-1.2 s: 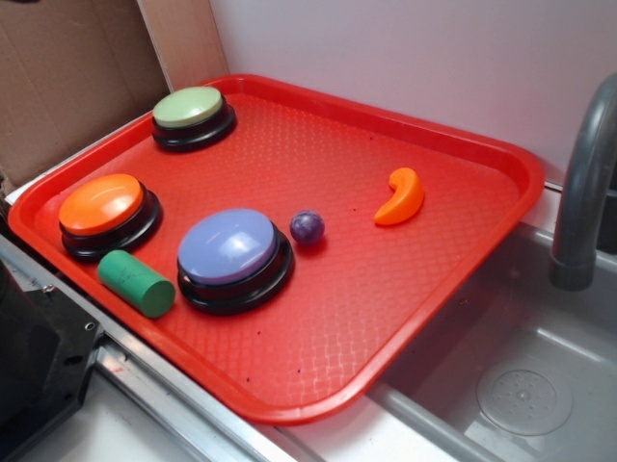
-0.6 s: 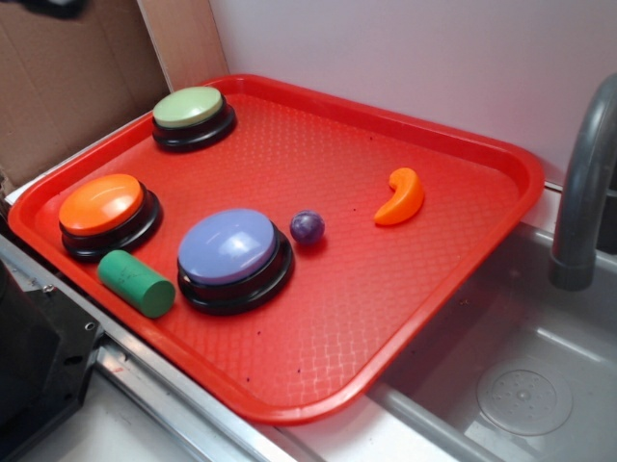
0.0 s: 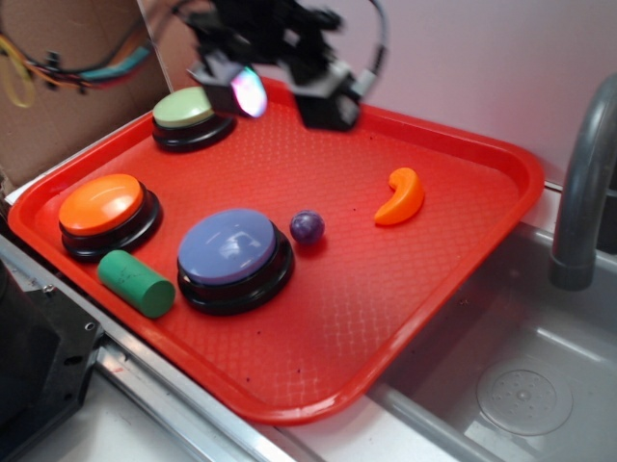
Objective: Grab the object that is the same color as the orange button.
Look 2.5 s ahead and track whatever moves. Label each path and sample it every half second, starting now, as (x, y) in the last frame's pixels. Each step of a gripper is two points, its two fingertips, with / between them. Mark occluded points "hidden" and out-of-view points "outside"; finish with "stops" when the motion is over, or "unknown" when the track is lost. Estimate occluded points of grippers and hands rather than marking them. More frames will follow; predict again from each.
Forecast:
robot's right gripper: (253, 114)/(327, 122) (374, 178)/(452, 184) (392, 204)/(468, 212) (398, 201)/(471, 207) (406, 202)/(447, 205) (402, 199)/(442, 203)

